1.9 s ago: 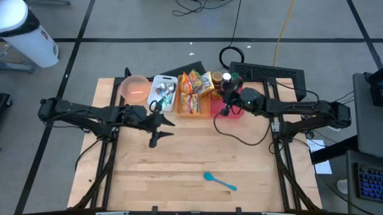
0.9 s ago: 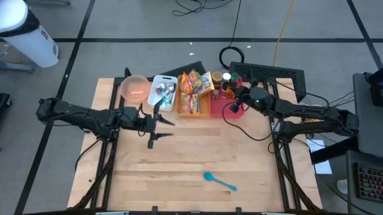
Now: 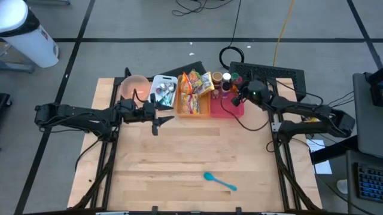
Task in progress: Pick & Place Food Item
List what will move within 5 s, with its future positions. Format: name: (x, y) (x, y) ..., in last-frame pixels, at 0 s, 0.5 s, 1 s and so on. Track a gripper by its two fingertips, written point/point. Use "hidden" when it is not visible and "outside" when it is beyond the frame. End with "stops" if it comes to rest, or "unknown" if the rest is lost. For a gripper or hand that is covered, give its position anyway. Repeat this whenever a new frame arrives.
robot's left gripper: (174, 108)/(175, 116) (175, 111)/(175, 119) (175, 111)/(175, 119) (175, 111)/(175, 119) (175, 111)/(175, 119) (175, 111)/(175, 120) (175, 111)/(175, 119) (175, 111)/(174, 119) (181, 135)/(179, 143) (190, 167)/(187, 176) (205, 177)/(205, 184)
robot's right gripper: (235, 84)/(235, 84) (234, 83)/(234, 83) (232, 83)/(232, 83) (232, 84)/(232, 84) (230, 85)/(233, 82) (232, 83)/(235, 80) (225, 86)/(228, 82) (214, 118)/(214, 114) (205, 145)/(204, 141) (207, 165)/(205, 161) (213, 178)/(211, 173)

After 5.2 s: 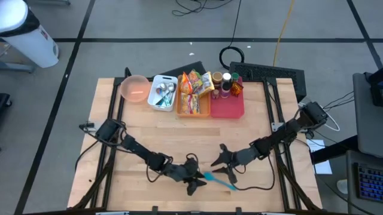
teal plastic spoon: (219, 181) (219, 181) (220, 181) (220, 182) (220, 182) (220, 182) (219, 182) (219, 183) (213, 174) (211, 166) (211, 160)
robot's left gripper: (205, 178)/(207, 184) (201, 169)/(204, 175) (203, 173)/(206, 179) (203, 174)/(206, 180) (205, 174)/(209, 180) (206, 174)/(209, 179) (208, 174)/(208, 175) (208, 175)/(208, 175) (200, 165)/(200, 165) (200, 154)/(200, 154) (201, 148)/(201, 148)
robot's right gripper: (212, 173)/(211, 168) (212, 170)/(211, 165) (212, 170)/(211, 165) (212, 170)/(211, 165) (212, 170)/(211, 165) (212, 170)/(211, 165) (212, 170)/(211, 165) (212, 170)/(211, 165) (208, 165)/(208, 159) (203, 155)/(203, 150) (202, 147)/(202, 143)

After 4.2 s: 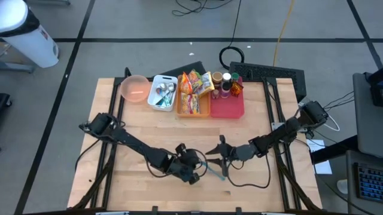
teal plastic spoon: (211, 169) (211, 163) (211, 158) (211, 153) (212, 150) (213, 146) (214, 141) (218, 128) (217, 115) (215, 105) (209, 109)
robot's left gripper: (200, 161)/(200, 161) (200, 150)/(200, 151) (201, 148)/(201, 149) (201, 147)/(201, 147) (201, 148)/(202, 149) (203, 150)/(203, 152) (208, 143)/(209, 149) (197, 121)/(199, 130) (169, 110)/(173, 122) (184, 115)/(187, 127) (192, 104)/(197, 115)
robot's right gripper: (206, 160)/(205, 154) (202, 150)/(202, 145) (202, 149)/(202, 144) (202, 152)/(203, 147) (203, 149)/(203, 149) (203, 148)/(203, 148) (206, 140)/(206, 140) (212, 124)/(212, 124) (212, 107)/(212, 107) (211, 96)/(211, 96) (204, 99)/(204, 99)

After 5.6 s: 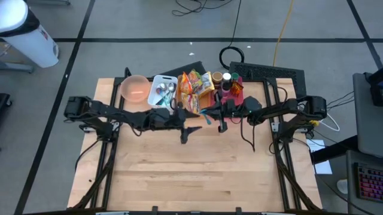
teal plastic spoon: (205, 116) (205, 125) (205, 127) (203, 127) (202, 127) stops
robot's left gripper: (200, 115)/(202, 126) (206, 118)/(208, 128) (207, 125)/(207, 129) (208, 130)/(209, 131) (207, 129)/(207, 129) (197, 127)/(197, 128) (193, 126)/(193, 127) (193, 127)/(193, 127) (193, 125)/(194, 128) (194, 124)/(196, 134) (192, 124)/(194, 136)
robot's right gripper: (202, 110)/(202, 110) (201, 120)/(201, 120) (201, 124)/(201, 124) (201, 126)/(201, 126) (200, 126)/(200, 126) (200, 125)/(200, 125) (199, 125)/(199, 125) (199, 125)/(199, 125) (198, 127)/(198, 127) (199, 125)/(199, 125) (200, 123)/(200, 123)

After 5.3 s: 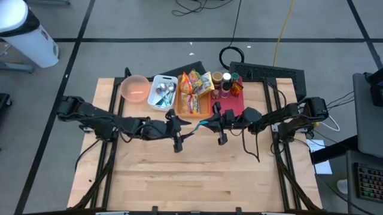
teal plastic spoon: (199, 125) (199, 123) (194, 117) (168, 91) (163, 73) (166, 79) (166, 85) (164, 87) stops
robot's left gripper: (192, 123)/(194, 133) (193, 127)/(194, 128) (194, 125)/(194, 125) (168, 99)/(168, 100) (162, 85)/(162, 85) (164, 90)/(164, 90) (164, 96)/(164, 96) (162, 98)/(162, 98) (165, 97)/(165, 97) stops

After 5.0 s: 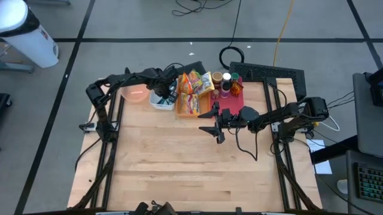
robot's left gripper: (164, 97)/(165, 97) (163, 97)/(167, 100) (159, 87)/(165, 90) (142, 71)/(145, 78) (128, 86)/(128, 95) (147, 104)/(147, 111) (154, 118)/(153, 125) (153, 116)/(154, 124) (155, 126)/(154, 133) (155, 126)/(154, 134) (152, 126)/(151, 134)
robot's right gripper: (199, 127)/(198, 117) (199, 127)/(198, 117) (198, 128)/(197, 118) (198, 128)/(197, 118) (198, 128)/(197, 118) (208, 127)/(207, 116) (233, 125)/(232, 115) (239, 123)/(240, 114) (236, 125)/(237, 116) (236, 127)/(236, 119) (237, 122)/(237, 118)

